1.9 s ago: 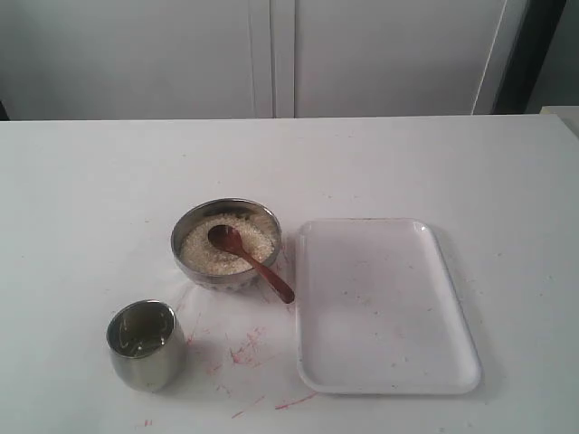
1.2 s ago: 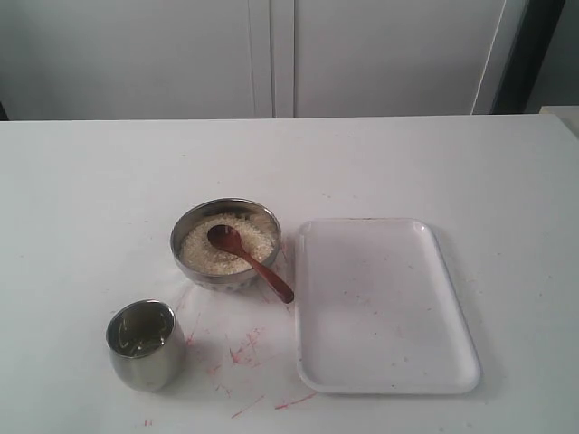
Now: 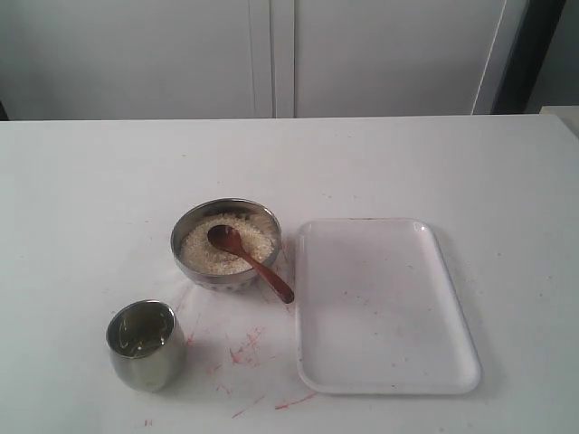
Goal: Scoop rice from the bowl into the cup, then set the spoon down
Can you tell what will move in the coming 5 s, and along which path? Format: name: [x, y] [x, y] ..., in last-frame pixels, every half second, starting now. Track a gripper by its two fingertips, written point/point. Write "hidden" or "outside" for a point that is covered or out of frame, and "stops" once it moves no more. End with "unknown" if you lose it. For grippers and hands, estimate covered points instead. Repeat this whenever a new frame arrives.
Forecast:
robot's right gripper: outside outside outside outside outside outside outside outside outside [371, 48]/[371, 48] [334, 190]/[334, 190]

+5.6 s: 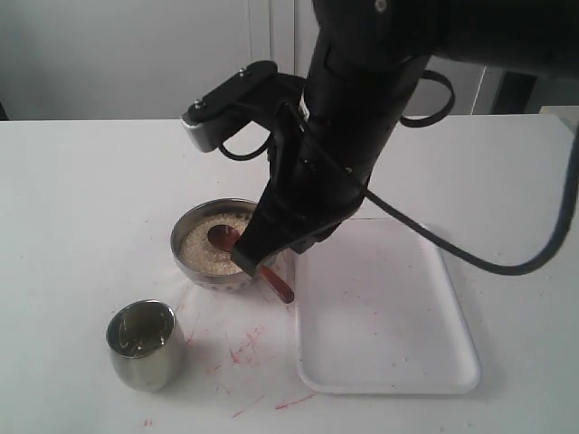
brown wooden spoon: [247, 259] [247, 259] [247, 259] [247, 259] [248, 259] [249, 259] [244, 260] [245, 260] [260, 246] [274, 197] [263, 187]
robot's right gripper: [296, 246]/[297, 245] [236, 303]/[280, 264] [258, 304]/[296, 265] [258, 308]/[295, 270] [268, 305]/[299, 272] [273, 300]/[298, 273] [282, 295]/[294, 282] [284, 293]/[296, 280] [302, 282]/[312, 269] [325, 220]/[332, 203] [314, 179]/[314, 160]

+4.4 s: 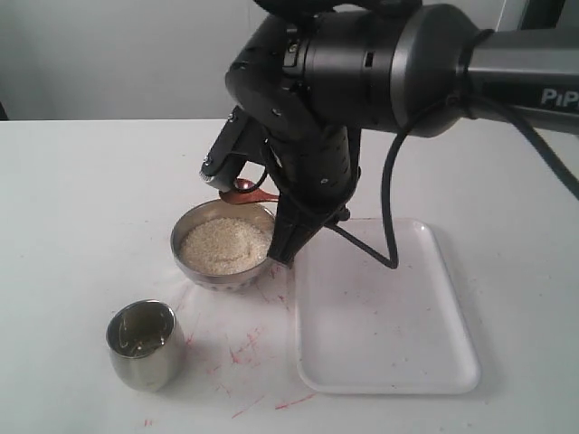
brown wooden spoon: [276, 200] [264, 181] [257, 223] [261, 225] [271, 211] [267, 232] [267, 236] [266, 241] [264, 249] [261, 232] [264, 235]
robot's right gripper: [324, 228]/[332, 212] [316, 179]/[317, 160] [308, 208]/[307, 190] [313, 211]/[312, 194] [322, 213]/[322, 196] [319, 232]/[319, 216] [319, 237]/[319, 220] [317, 253]/[318, 237] [314, 264]/[317, 248] [312, 249]/[316, 233] [317, 262]/[323, 247]

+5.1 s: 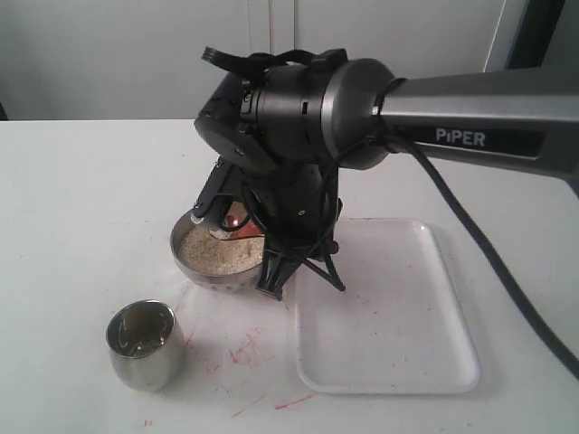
brown wooden spoon: [265, 236] [260, 239] [269, 241] [270, 245] [245, 265] [213, 292] [213, 288] [215, 289] [206, 297] [204, 304] hidden
robot's right gripper: [317, 260]/[324, 245] [310, 267]/[318, 252] [319, 274]/[327, 259] [325, 279]/[334, 264] [306, 305]/[315, 288] [280, 333]/[286, 313] [293, 314]/[297, 293] [287, 300]/[291, 279] [280, 312]/[283, 291] [279, 302]/[279, 281] [271, 290]/[270, 269]

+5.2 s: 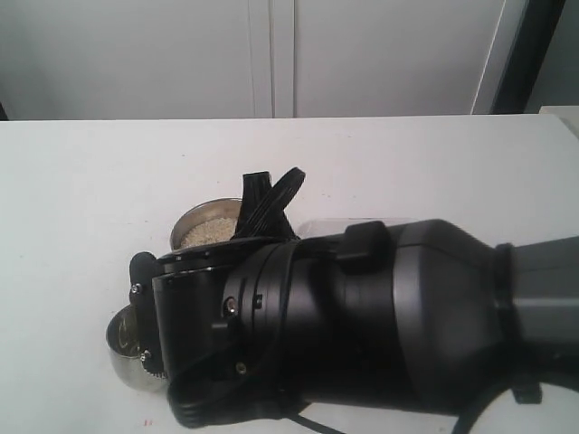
brown wooden spoon: hidden hidden hidden hidden hidden hidden hidden hidden [185, 262] [163, 145] [299, 140]
robot's right gripper: [284, 285]/[282, 264] [280, 290]/[277, 269] [281, 279]/[276, 259] [280, 272]/[274, 252] [277, 259]/[269, 240] [270, 254]/[260, 236] [265, 235]/[253, 217] [259, 220]/[246, 204] [249, 217]/[238, 200] [257, 177]/[266, 155] [407, 173]/[432, 161]

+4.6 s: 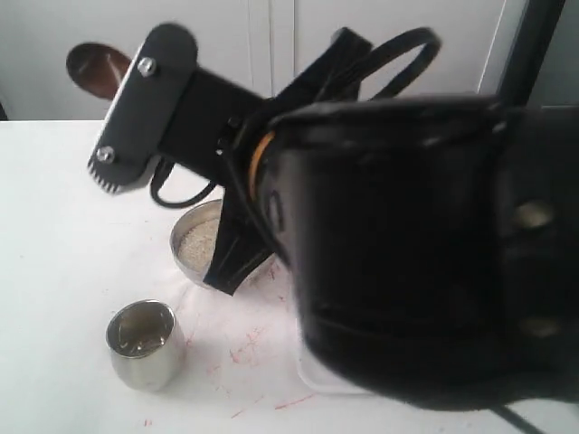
brown wooden spoon: [167, 118] [332, 146] [357, 219] [395, 231] [383, 269] [383, 291] [377, 284] [373, 276] [373, 279] [371, 283] [370, 287]
robot's right gripper: [264, 165]/[277, 143] [408, 211]/[432, 200] [391, 303]/[412, 294] [411, 290]/[432, 287] [400, 321]/[420, 318] [409, 341]/[427, 336] [400, 333]/[418, 328] [393, 322]/[410, 318] [392, 324]/[409, 319] [392, 332]/[408, 328] [393, 338]/[409, 333]

